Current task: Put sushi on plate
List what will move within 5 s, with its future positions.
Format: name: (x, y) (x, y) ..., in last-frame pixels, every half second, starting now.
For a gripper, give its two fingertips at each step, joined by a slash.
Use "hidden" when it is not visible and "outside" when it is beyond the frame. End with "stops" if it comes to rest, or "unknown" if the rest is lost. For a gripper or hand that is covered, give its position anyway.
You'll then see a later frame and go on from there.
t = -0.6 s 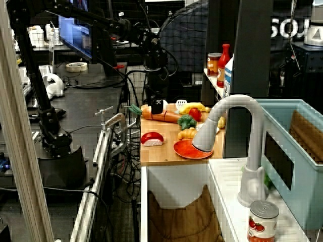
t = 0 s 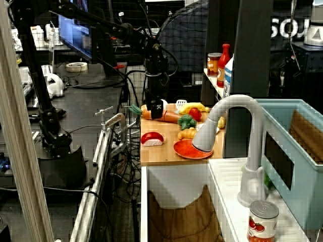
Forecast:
red and white toy sushi: (152, 139) (152, 139) (152, 139) (152, 139) (152, 139) (151, 139) (153, 138) (163, 131) (173, 127) (176, 132) (180, 137)
black robot gripper: (156, 118)/(150, 110) (159, 125)/(152, 117) (161, 131)/(154, 123) (162, 137)/(154, 129) (159, 140)/(153, 131) (151, 146)/(147, 137) (153, 145)/(150, 139) (163, 139)/(159, 132) (172, 134)/(169, 128) (176, 139)/(172, 133) (181, 144)/(176, 138)

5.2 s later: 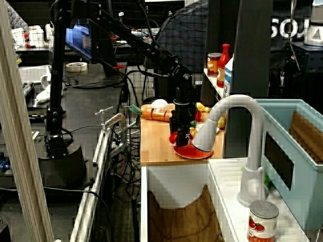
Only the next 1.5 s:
black robot gripper: (182, 146)/(177, 139) (180, 149)/(176, 142) (179, 151)/(175, 144) (178, 152)/(171, 142)

